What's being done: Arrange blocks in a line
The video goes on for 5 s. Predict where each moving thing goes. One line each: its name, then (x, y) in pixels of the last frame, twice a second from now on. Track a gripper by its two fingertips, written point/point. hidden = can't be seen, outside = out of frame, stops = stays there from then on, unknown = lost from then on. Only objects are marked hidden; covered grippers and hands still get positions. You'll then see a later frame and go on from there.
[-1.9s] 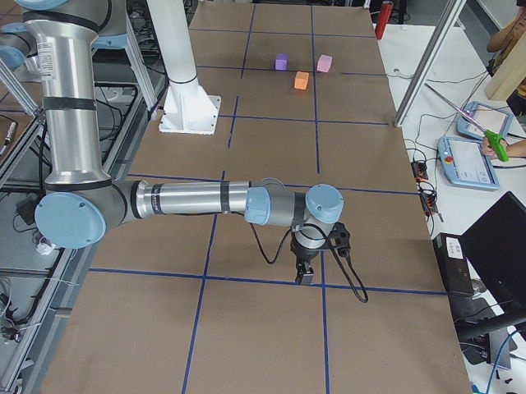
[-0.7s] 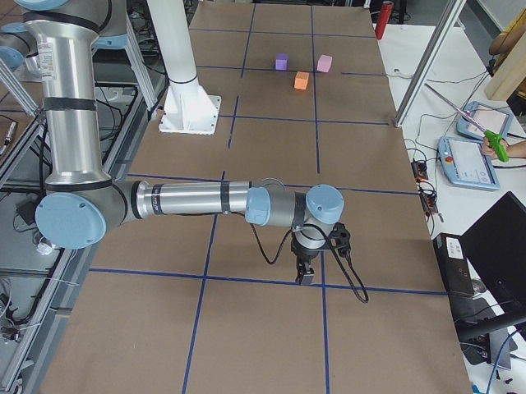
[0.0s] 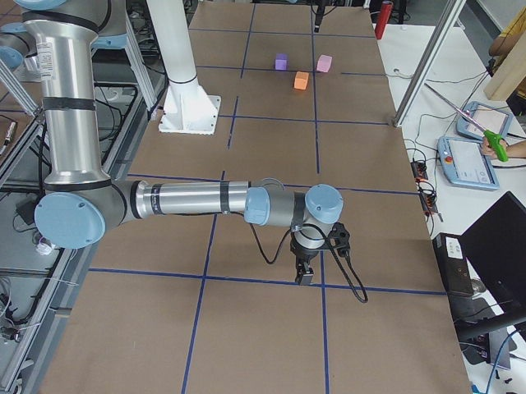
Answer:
orange block: (302, 80) (302, 80) (302, 80) (302, 80) (302, 80) (302, 80) (305, 64) (310, 38) (311, 32) (307, 45) (302, 58)
robot's left gripper: (316, 27)/(313, 35) (310, 58)/(308, 66) (305, 70)/(303, 79) (302, 74)/(300, 83) (300, 77)/(298, 86) (301, 79)/(298, 87) (308, 68)/(306, 73) (315, 34)/(313, 39) (307, 28)/(305, 33) (307, 43)/(306, 48) (300, 61)/(299, 65)

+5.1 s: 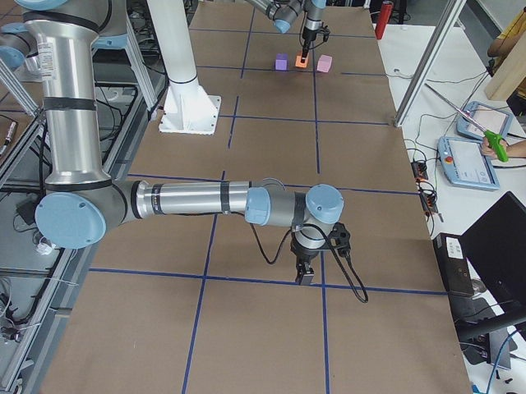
robot's left gripper: (299, 62)/(298, 67) (298, 65)/(297, 69) (298, 65)/(297, 69) (301, 59)/(299, 66) (308, 34)/(306, 41) outside/(301, 2) outside outside outside outside outside

